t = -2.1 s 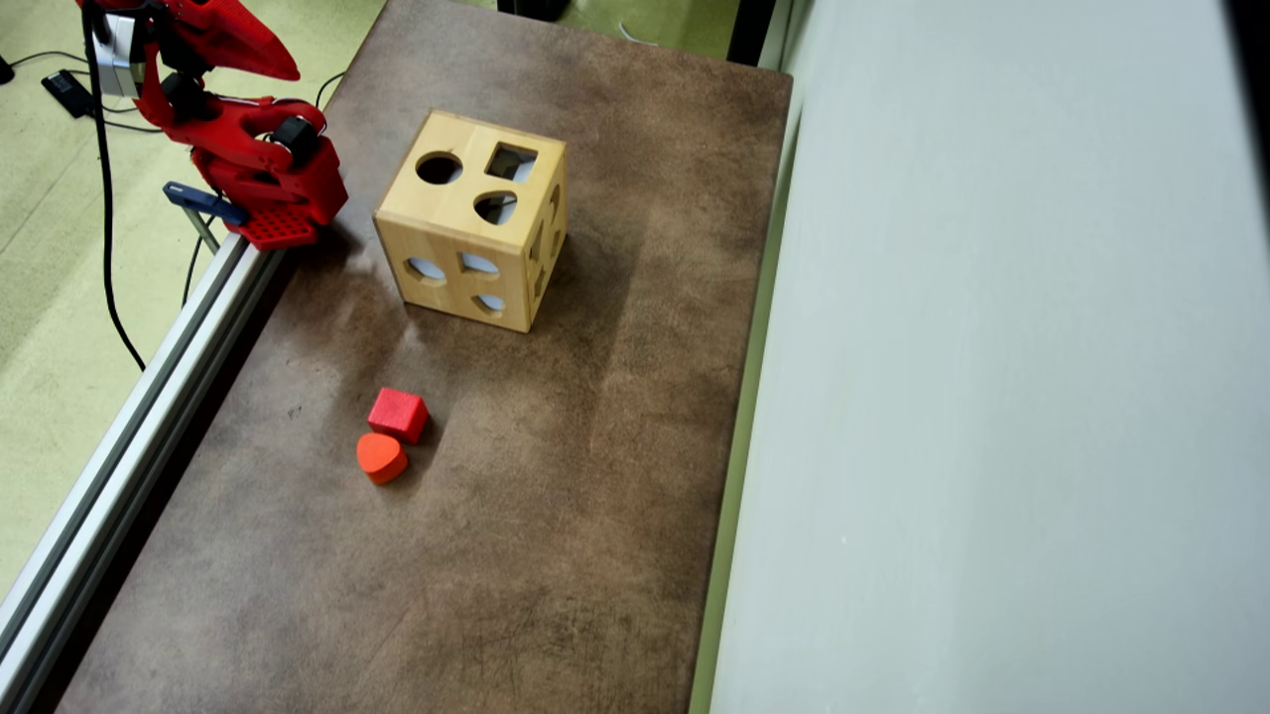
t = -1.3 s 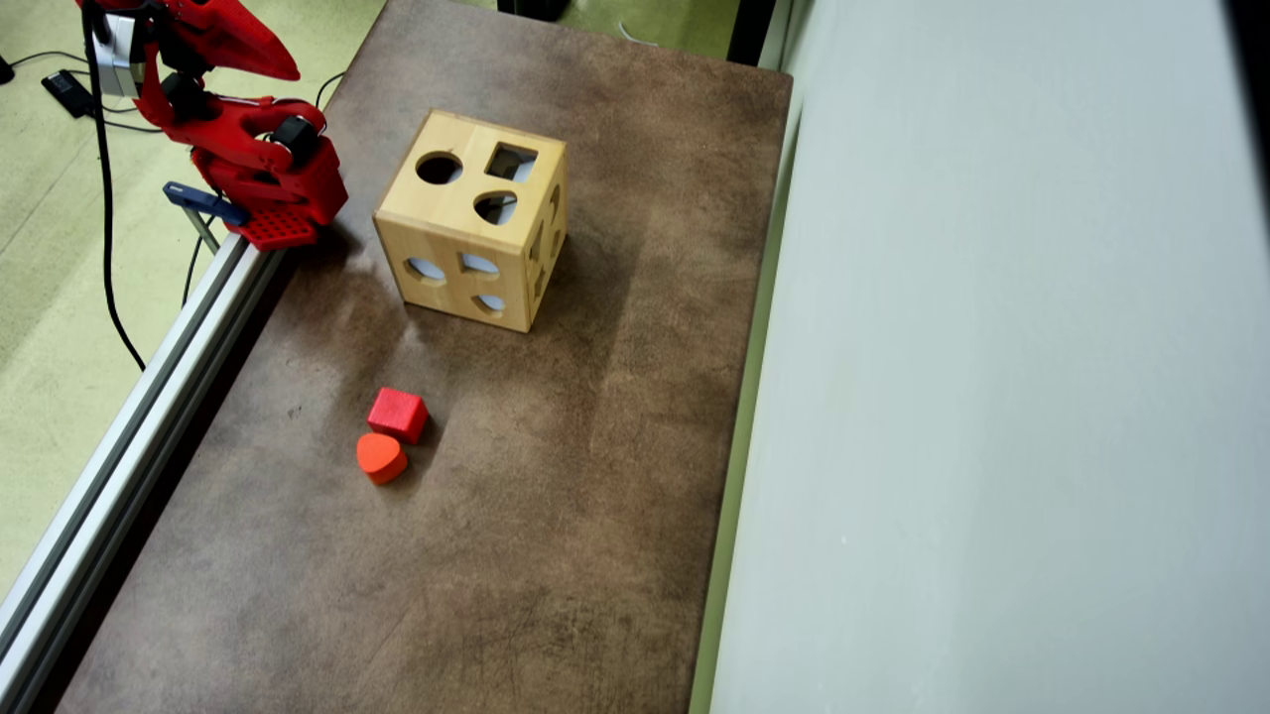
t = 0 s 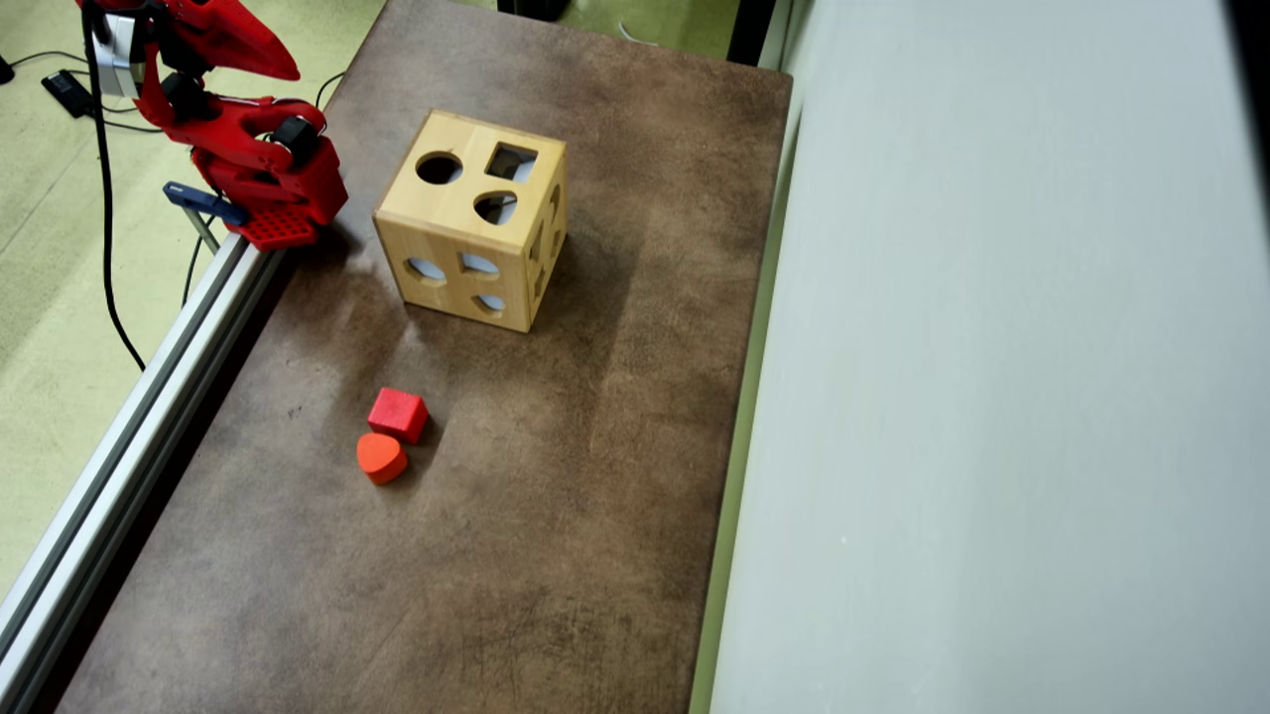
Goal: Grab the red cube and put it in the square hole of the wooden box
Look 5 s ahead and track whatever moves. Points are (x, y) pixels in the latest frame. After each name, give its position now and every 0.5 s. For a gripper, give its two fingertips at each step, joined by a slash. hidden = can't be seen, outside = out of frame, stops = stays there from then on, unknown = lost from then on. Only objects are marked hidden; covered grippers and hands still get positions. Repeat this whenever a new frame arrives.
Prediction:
gripper: (317, 74)/(317, 74) (374, 66)/(374, 66) (360, 280)/(360, 280) (378, 343)/(378, 343) (383, 356)/(383, 356) (405, 403)/(405, 403) (405, 402)/(405, 402) (379, 386)/(355, 426) (375, 383)/(346, 433) (378, 386)/(350, 435) (382, 396)/(354, 445)

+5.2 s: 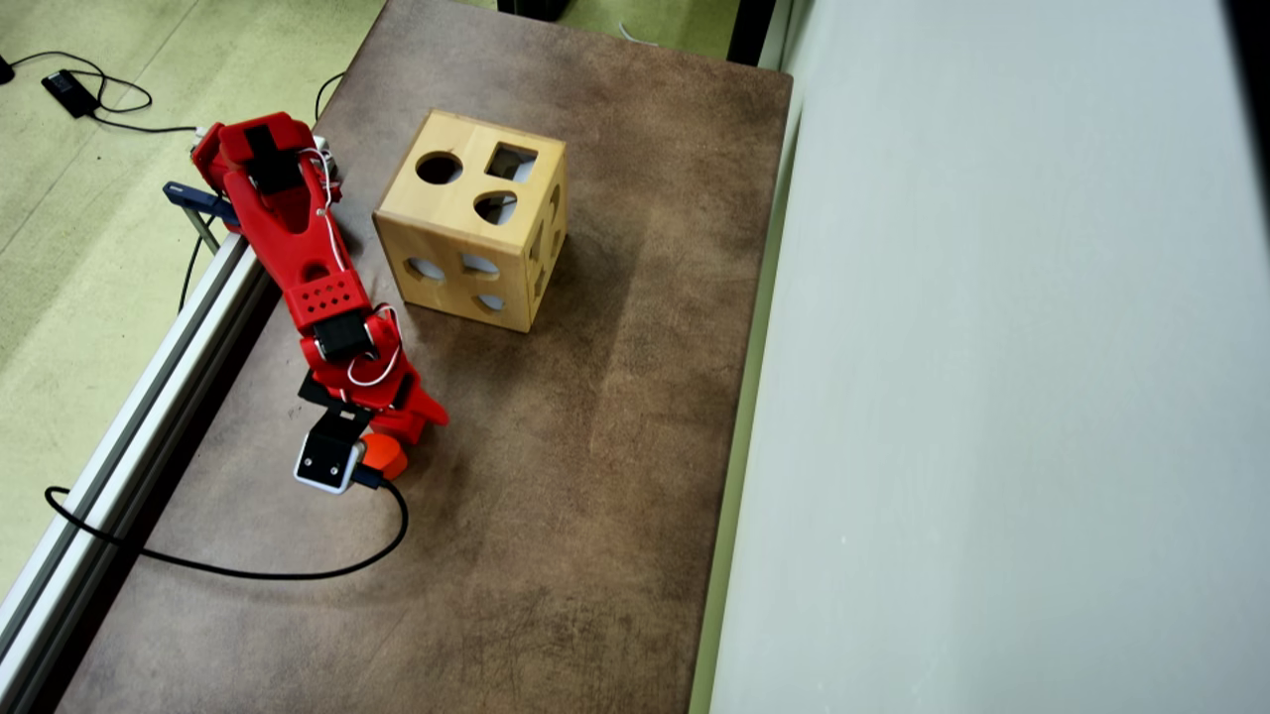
red cube: (397, 415) (401, 420) (401, 420) (393, 399) (392, 301) (406, 200) (467, 112) (482, 119) (497, 125) (505, 137) (500, 145)
gripper: (382, 396)/(354, 445) (389, 412)/(374, 437) (389, 412)/(374, 437) (380, 388)/(366, 414) (354, 319)/(332, 342) (398, 184)/(375, 206) (472, 110)/(459, 135) (487, 111)/(476, 135) (489, 119)/(478, 142) (493, 131)/(482, 154) (483, 141)/(471, 163)

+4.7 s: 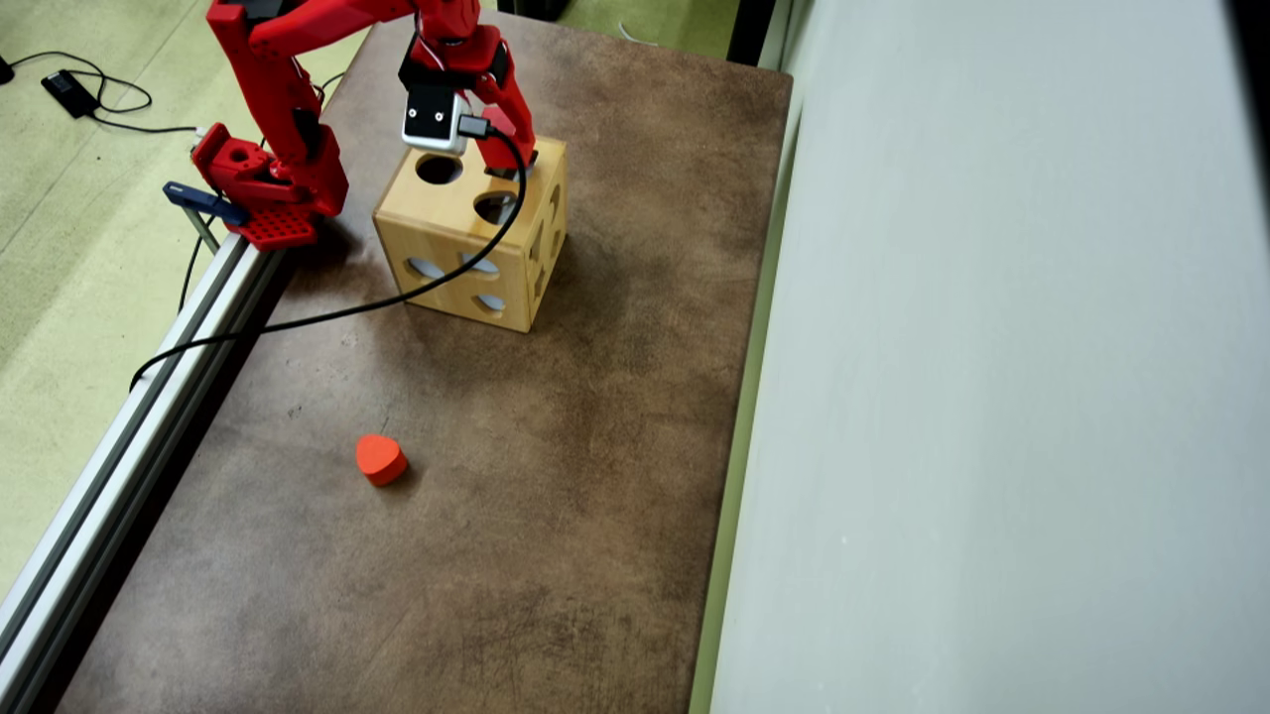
gripper: (489, 135)/(478, 158) (483, 141)/(471, 163) (491, 136)/(477, 158) (491, 141)/(478, 163) (485, 147)/(471, 168) (485, 159)/(471, 180) (483, 158)/(465, 185) (448, 74)/(420, 127) outside/(287, 46) outside/(258, 53) (282, 36)/(243, 93)

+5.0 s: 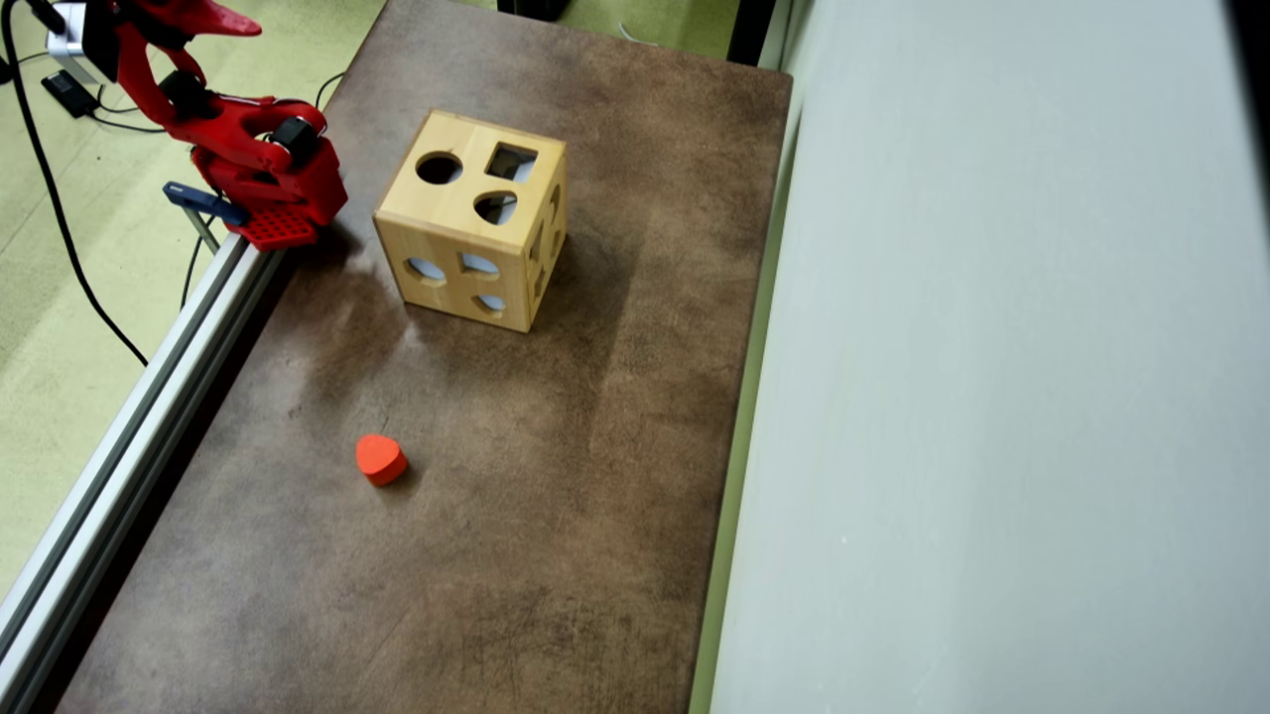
gripper: (282, 36)/(243, 93) (315, 76)/(273, 125) (314, 74)/(313, 77) (314, 75)/(314, 75) (315, 75)/(314, 76) (321, 65)/(320, 66) stops

